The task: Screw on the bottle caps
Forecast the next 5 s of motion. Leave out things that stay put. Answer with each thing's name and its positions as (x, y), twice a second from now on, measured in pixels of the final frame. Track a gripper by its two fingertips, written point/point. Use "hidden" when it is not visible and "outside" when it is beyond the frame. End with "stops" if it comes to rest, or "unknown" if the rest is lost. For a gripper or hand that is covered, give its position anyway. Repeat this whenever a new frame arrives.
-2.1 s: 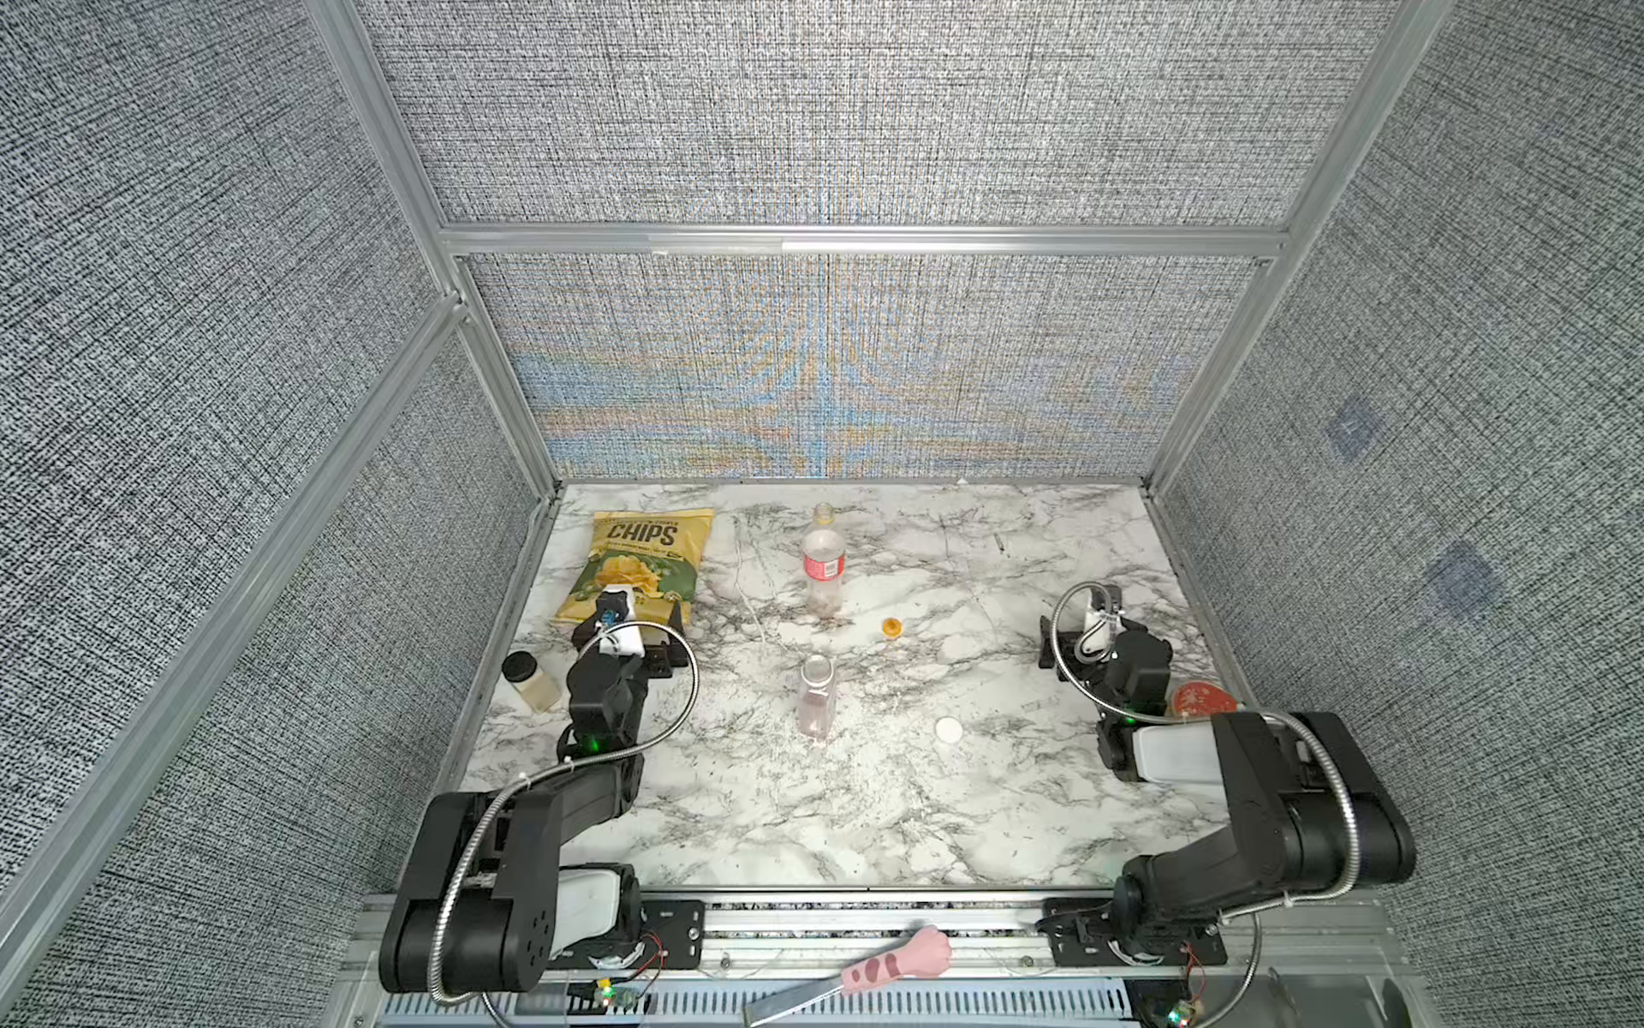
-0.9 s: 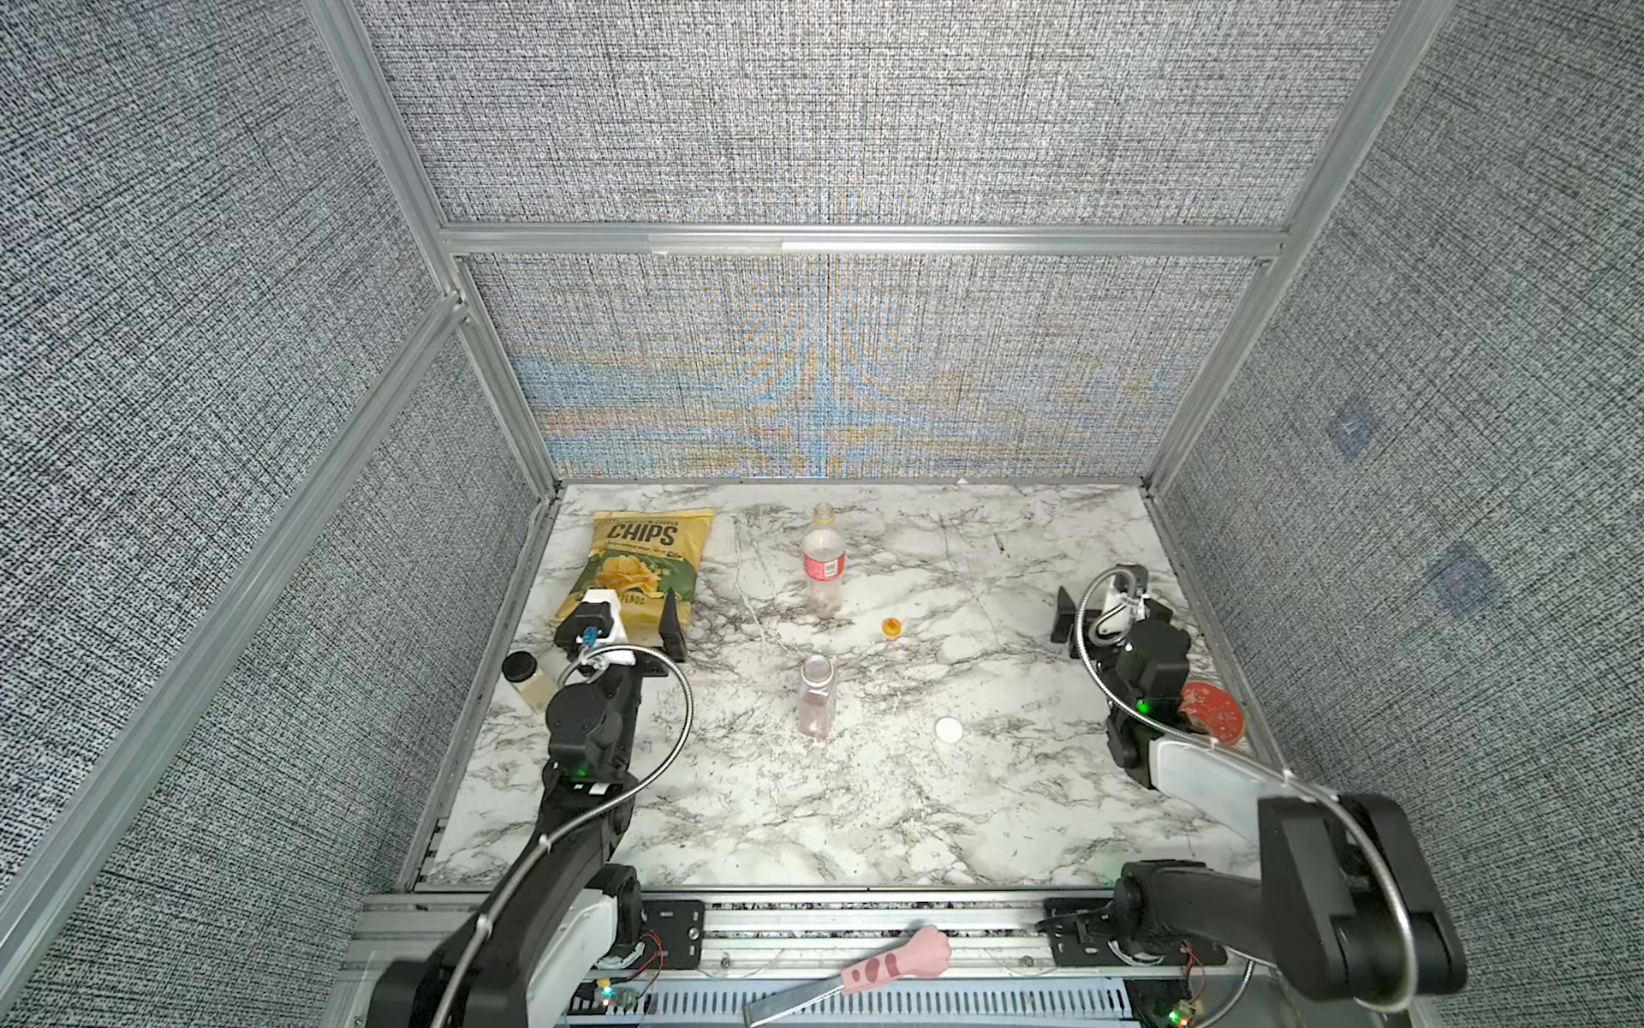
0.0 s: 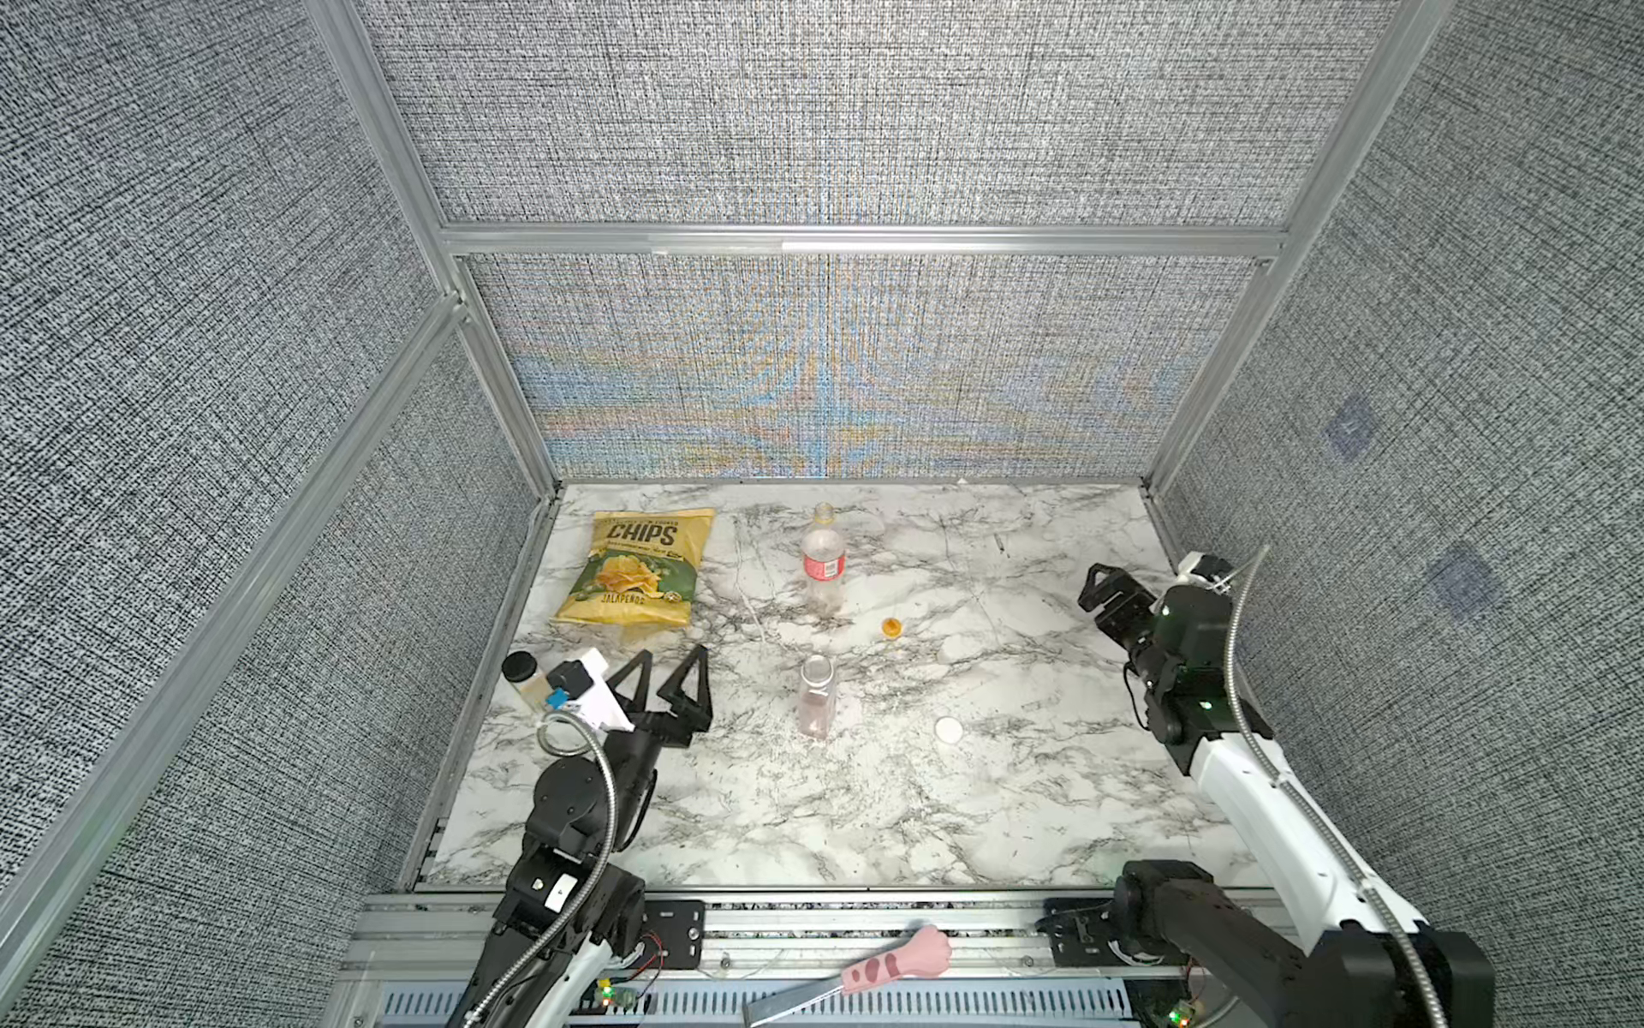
robot's left gripper: (647, 652)/(699, 646) (729, 727)/(789, 740) (765, 746)/(825, 770) (783, 726)/(843, 748) (787, 699)/(842, 717) (793, 689)/(843, 706) (797, 687)/(843, 702) (796, 690)/(835, 702) stops
robot's right gripper: (1095, 568)/(1142, 608) (1073, 591)/(1122, 628) (1058, 597)/(1108, 631) (1044, 601)/(1096, 632) (1034, 607)/(1087, 635) (1025, 611)/(1079, 637) (1017, 617)/(1071, 642) (1013, 618)/(1067, 641) (1008, 619)/(1062, 641) (1001, 623)/(1056, 644) (991, 629)/(1047, 647)

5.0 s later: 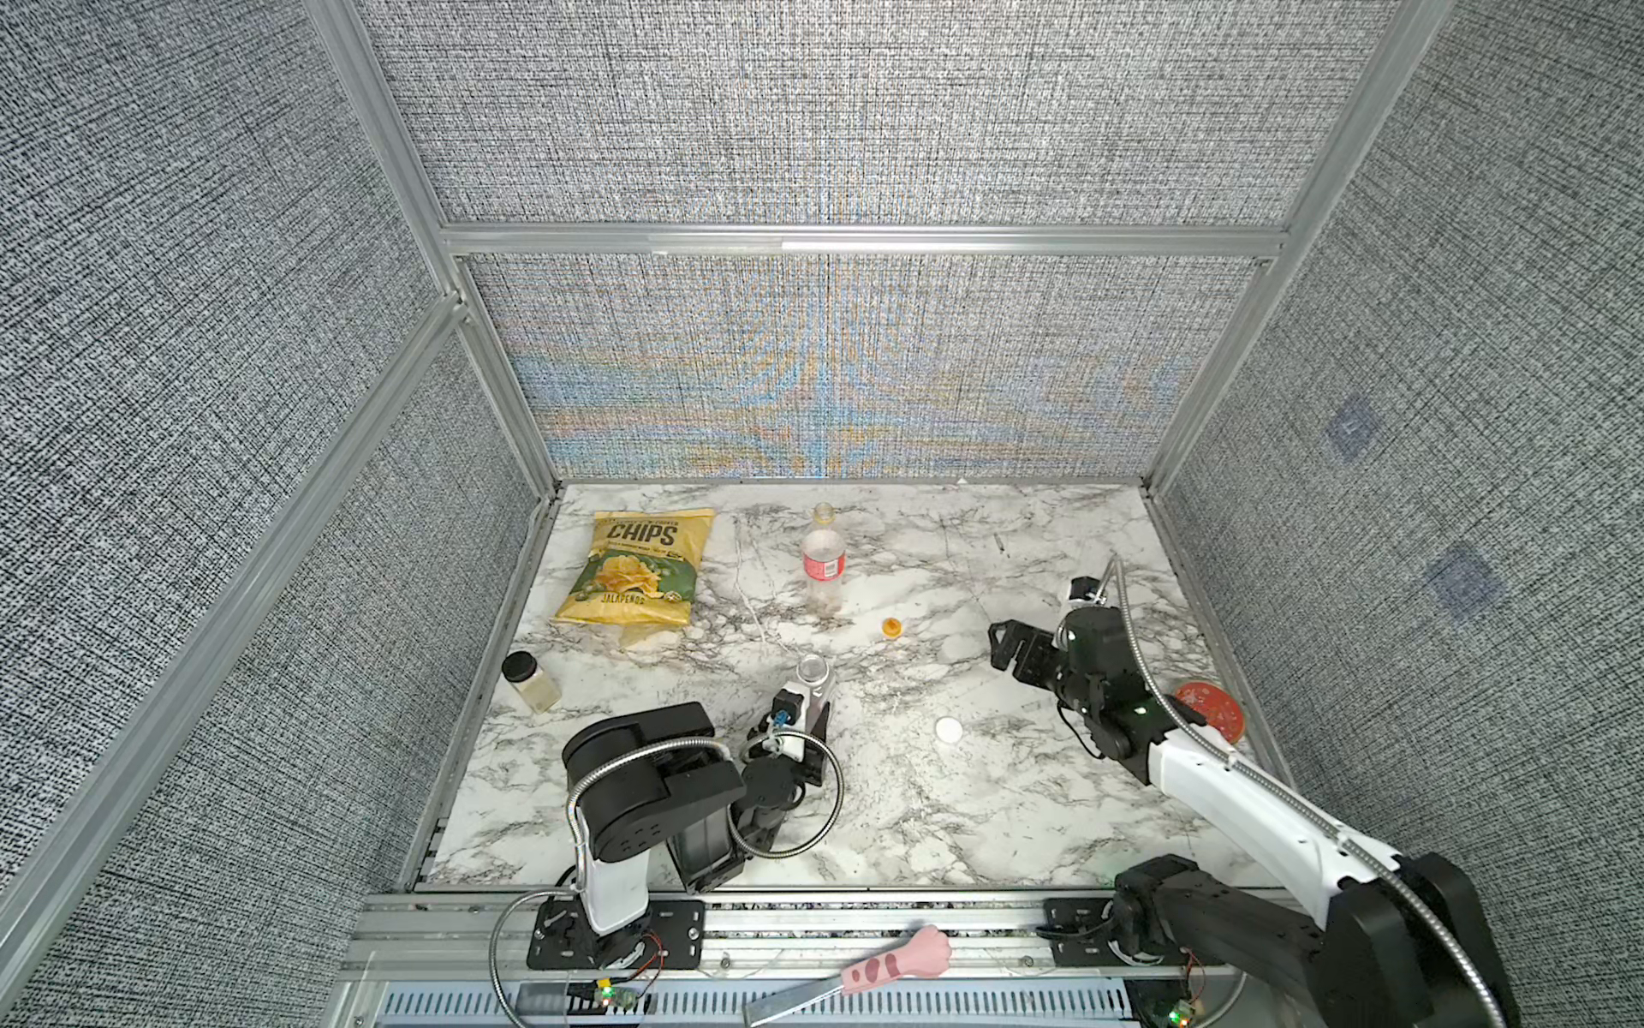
clear bottle with pink label: (812, 696) (819, 704) (819, 704) (819, 711) (832, 728) (841, 754) (849, 782) (857, 811) (860, 819) stops
robot's left gripper: (799, 696)/(827, 706) (808, 700)/(836, 711) (811, 700)/(835, 710) (813, 704)/(835, 713) (827, 723)/(848, 734) (842, 755)/(864, 772) (844, 772)/(865, 793) (852, 796)/(872, 818) (853, 798)/(873, 820) stops
robot's right gripper: (991, 629)/(1047, 647) (982, 638)/(1039, 654) (981, 655)/(1039, 670) (970, 672)/(1027, 682) (950, 729)/(1002, 723) (938, 729)/(990, 716) (931, 737)/(993, 723) (937, 742)/(988, 730) (928, 730)/(971, 721) stops

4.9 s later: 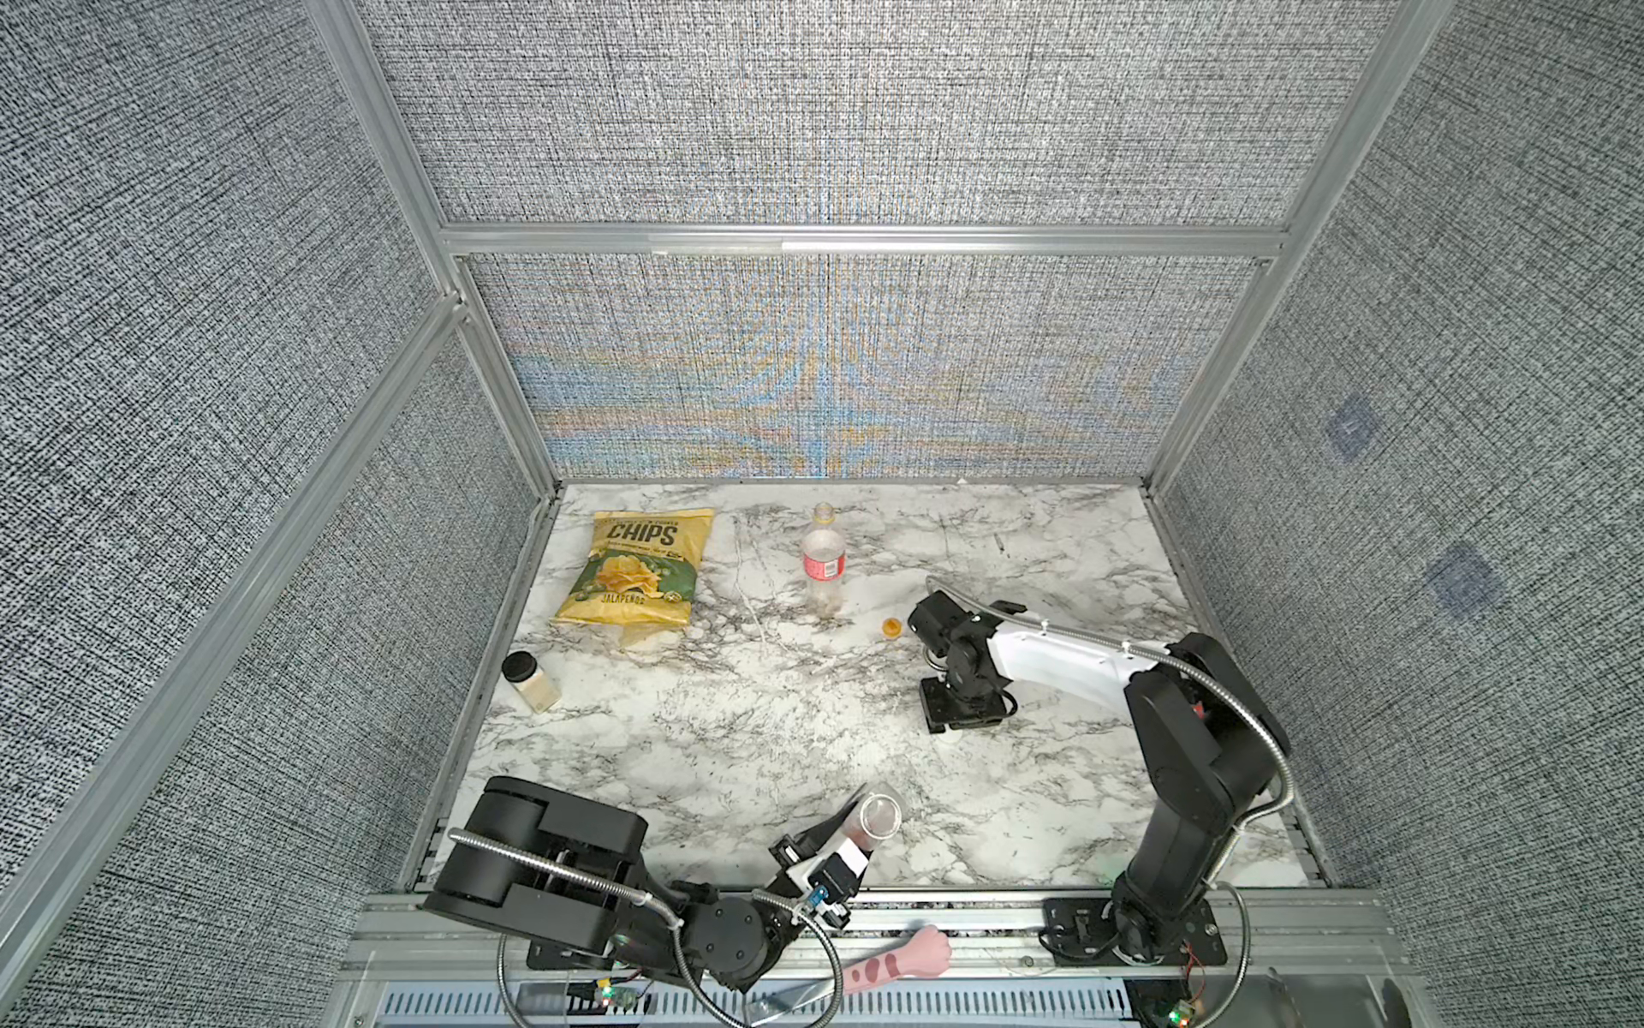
robot's right gripper: (932, 730)/(967, 726) (937, 733)/(967, 729) (938, 728)/(966, 724) (939, 733)/(972, 728) (939, 734)/(967, 730) (941, 731)/(966, 727) (945, 714)/(971, 711) (933, 702)/(960, 691) (912, 771)/(937, 751) (896, 797)/(922, 775) (891, 808)/(916, 785)

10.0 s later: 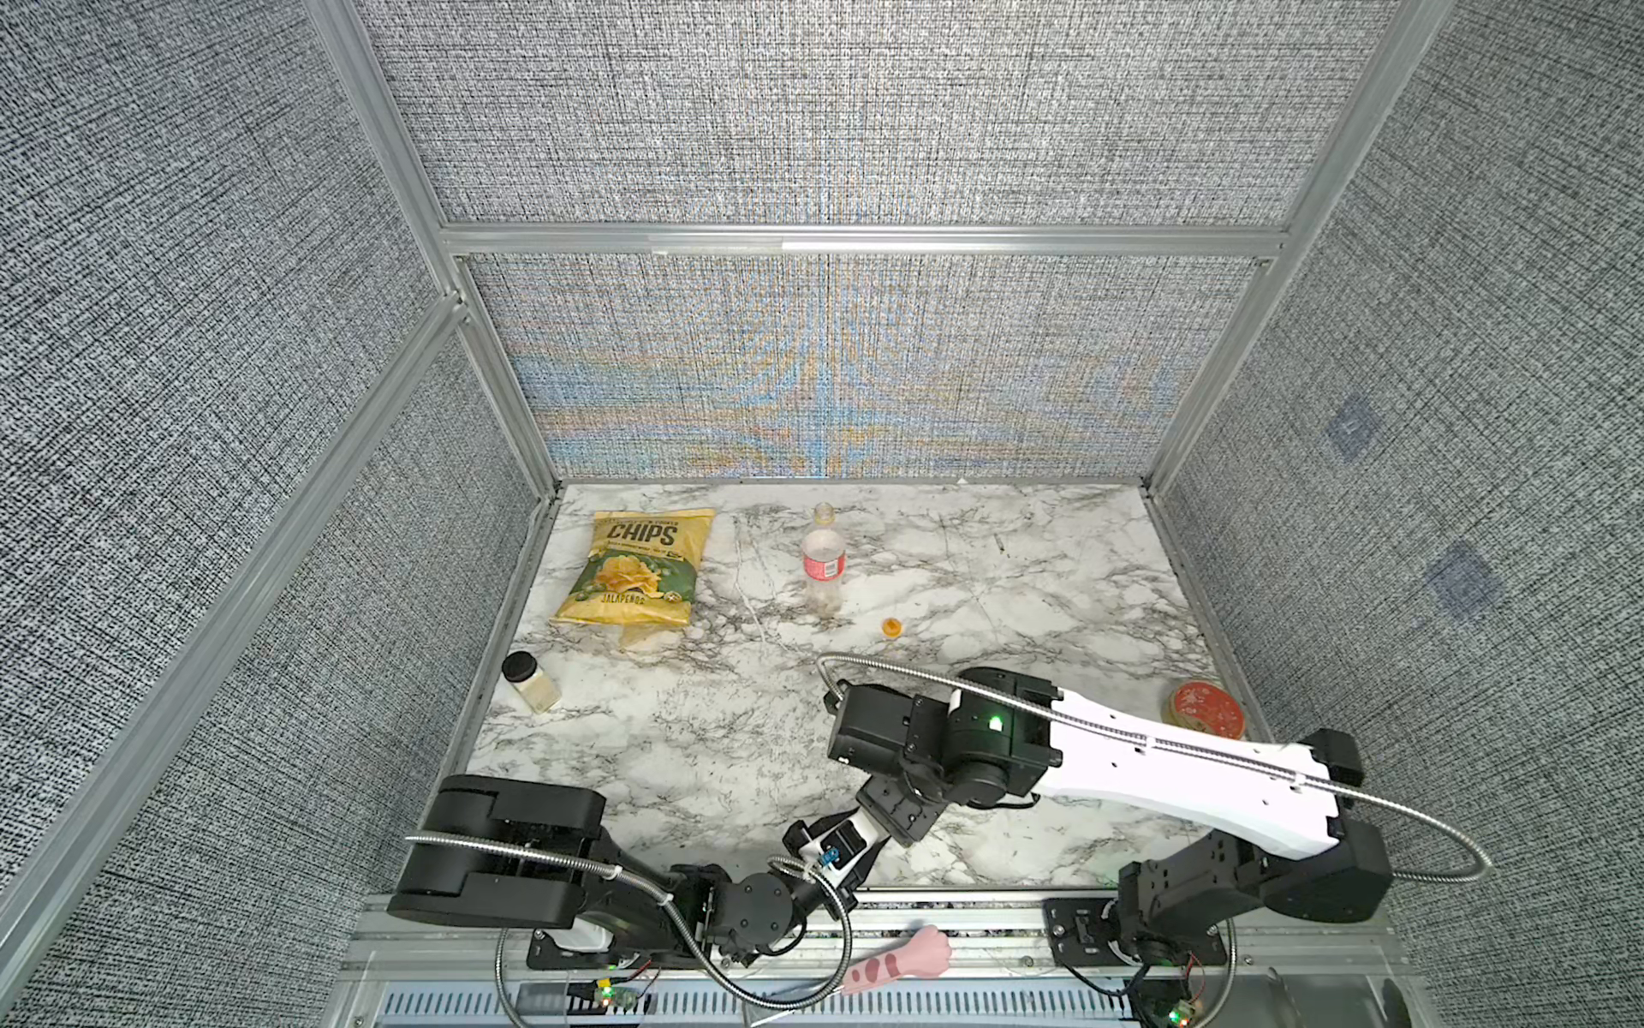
robot's right gripper: (881, 808)/(919, 761) (876, 806)/(915, 760) (867, 809)/(906, 762) (912, 794)/(955, 750) (901, 804)/(943, 761) (894, 807)/(936, 764) (900, 796)/(942, 755) (895, 803)/(937, 762) (905, 792)/(945, 744) (905, 812)/(936, 761) (889, 807)/(921, 759)

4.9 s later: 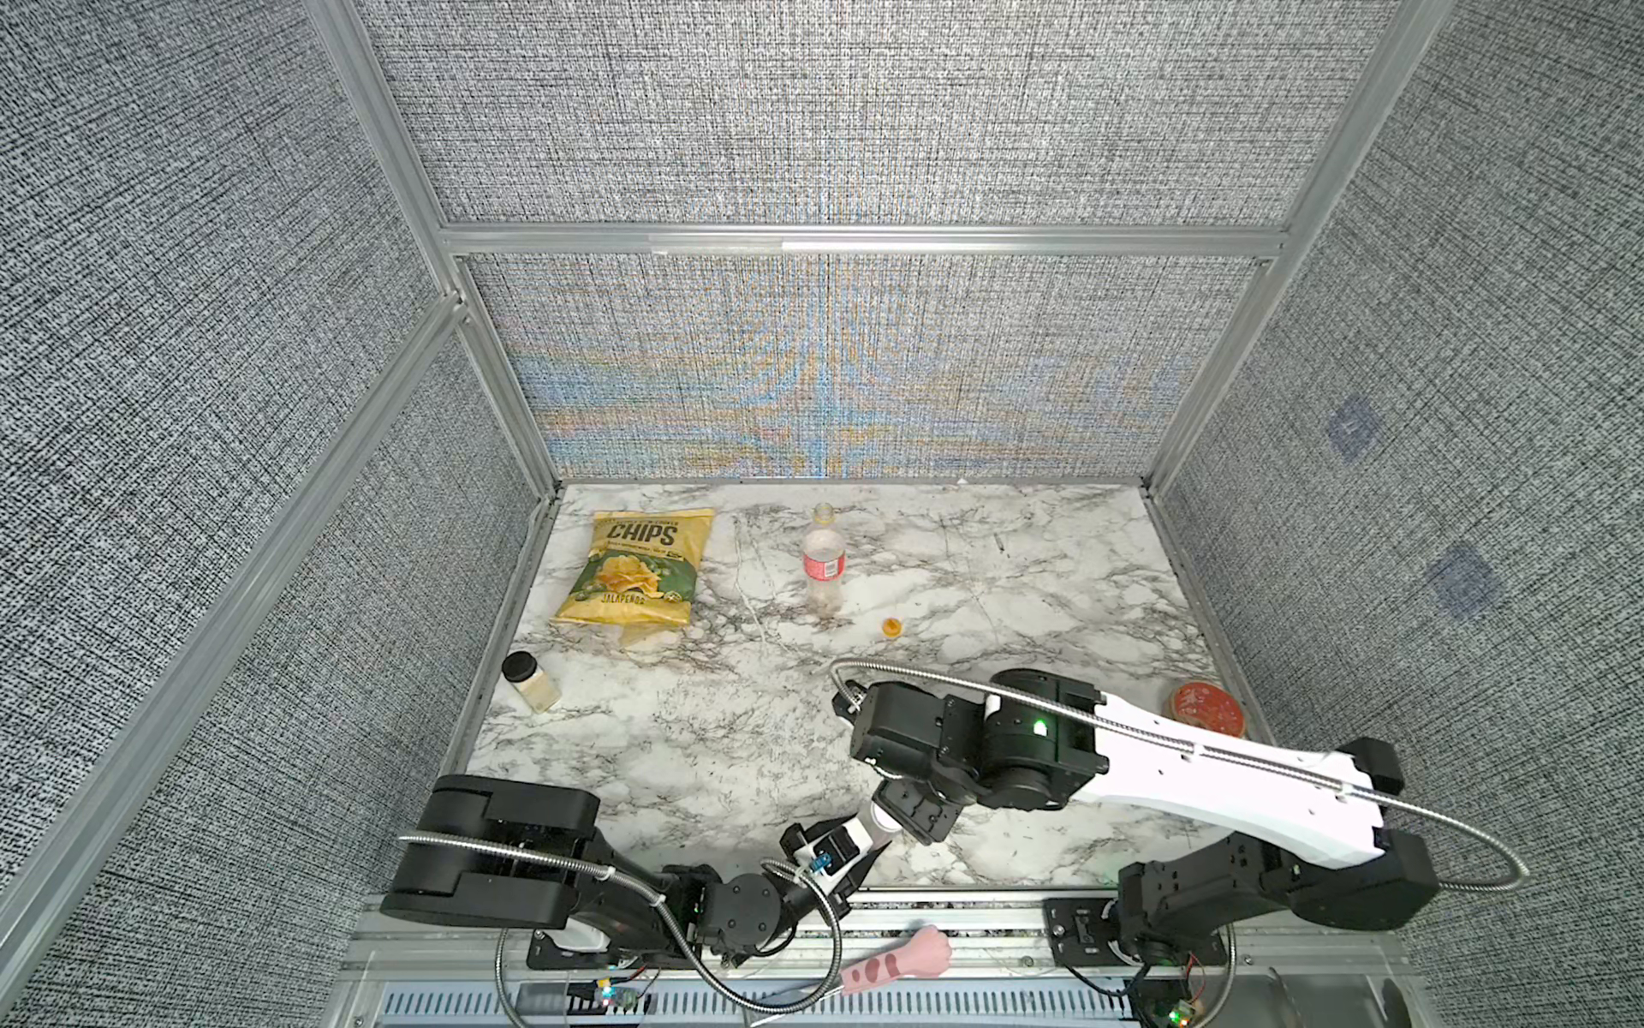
robot's right gripper: (891, 804)/(923, 756) (889, 808)/(921, 763) (892, 806)/(923, 758) (899, 844)/(919, 793) (897, 836)/(918, 785) (892, 835)/(911, 788) (886, 829)/(905, 784) (882, 825)/(903, 782) (873, 816)/(895, 774) (867, 808)/(890, 767) (881, 793)/(905, 746)

